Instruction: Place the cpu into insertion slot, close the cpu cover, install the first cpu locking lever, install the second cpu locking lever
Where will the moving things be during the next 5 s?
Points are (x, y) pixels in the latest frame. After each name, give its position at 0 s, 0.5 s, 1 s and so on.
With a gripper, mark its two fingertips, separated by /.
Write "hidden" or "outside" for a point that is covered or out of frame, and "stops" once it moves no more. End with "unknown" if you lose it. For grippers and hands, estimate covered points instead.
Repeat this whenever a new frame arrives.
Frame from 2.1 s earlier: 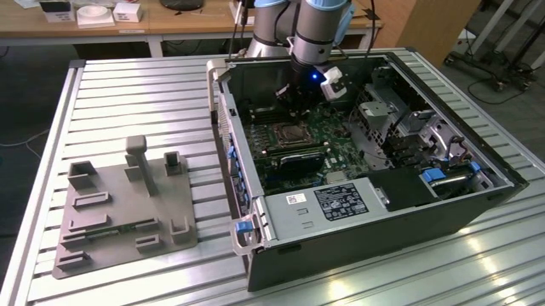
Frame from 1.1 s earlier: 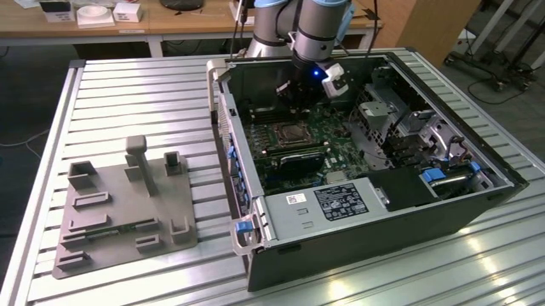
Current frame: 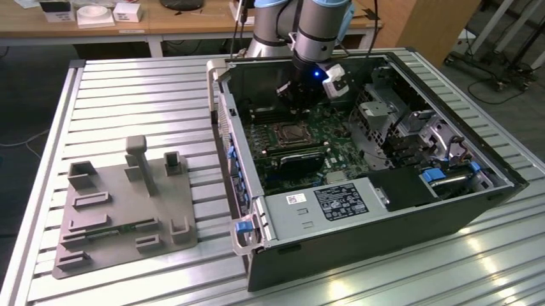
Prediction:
gripper: (295, 120)/(295, 120) (296, 121)/(296, 121) (297, 122)/(297, 123) (297, 121)/(297, 121) (298, 120)/(298, 120) (300, 124)/(300, 124) (301, 126)/(301, 126) (301, 126)/(301, 126) (301, 126)/(301, 126) (303, 128)/(303, 128) (304, 131)/(304, 131)

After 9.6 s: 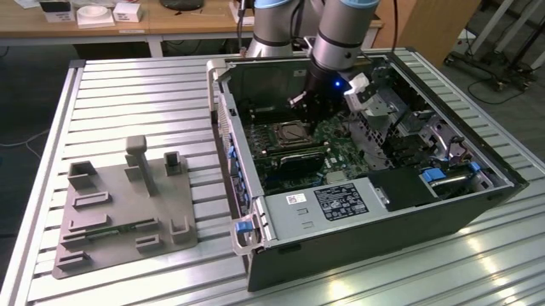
gripper: (309, 134)/(309, 134) (309, 135)/(309, 135) (307, 136)/(307, 136) (303, 136)/(303, 136) (301, 137)/(301, 137) stops

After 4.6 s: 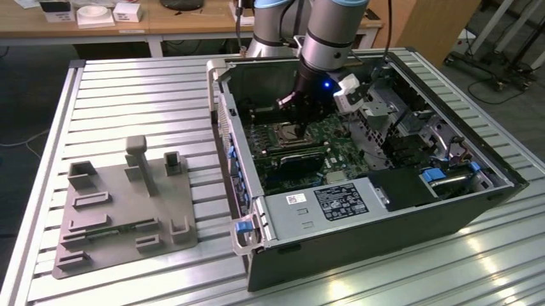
gripper: (298, 136)/(298, 136) (297, 136)/(297, 136) (295, 136)/(295, 136) (293, 137)/(293, 137) (292, 137)/(292, 137) (290, 138)/(290, 138) (288, 139)/(288, 139) (287, 141)/(287, 141) (286, 143)/(286, 143) stops

